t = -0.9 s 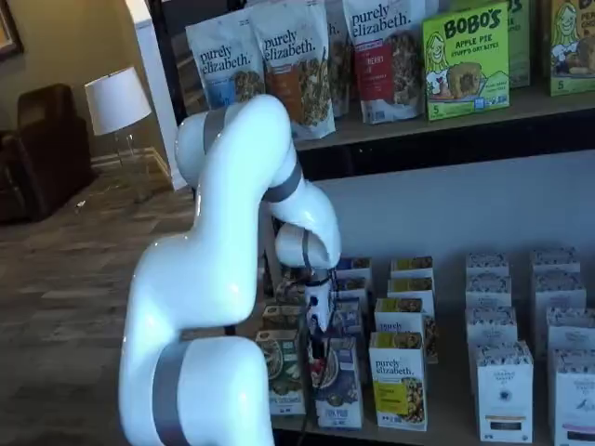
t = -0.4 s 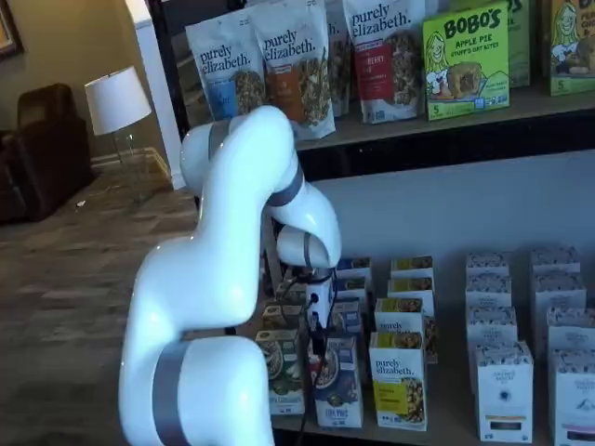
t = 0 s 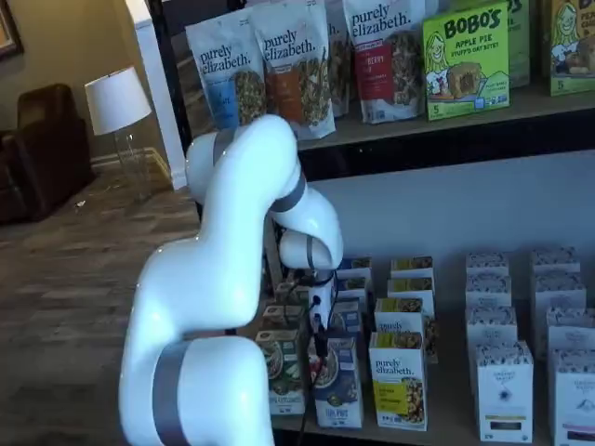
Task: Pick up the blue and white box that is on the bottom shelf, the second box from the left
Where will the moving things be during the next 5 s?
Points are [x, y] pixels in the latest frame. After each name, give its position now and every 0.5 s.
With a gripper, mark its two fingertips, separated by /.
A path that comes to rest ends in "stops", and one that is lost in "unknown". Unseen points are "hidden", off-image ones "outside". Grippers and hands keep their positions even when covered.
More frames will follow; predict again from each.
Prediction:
gripper: [323, 351]/[329, 325] [326, 353]/[332, 328] [328, 358]/[335, 334] [329, 364]/[336, 339] [329, 368]/[335, 343] [331, 367]/[336, 347] [330, 368]/[336, 348] [329, 367]/[333, 352] [329, 366]/[332, 354] [327, 368]/[330, 356] [320, 368]/[324, 355]

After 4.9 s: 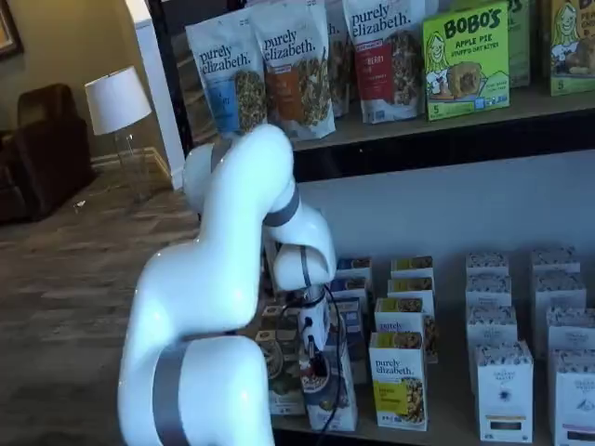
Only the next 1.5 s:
blue and white cereal box: [328, 385] [320, 381] [311, 374] [305, 368]
gripper: [322, 369]/[325, 356] [312, 365]/[316, 351] [303, 358]/[307, 344] [297, 353]/[302, 338]

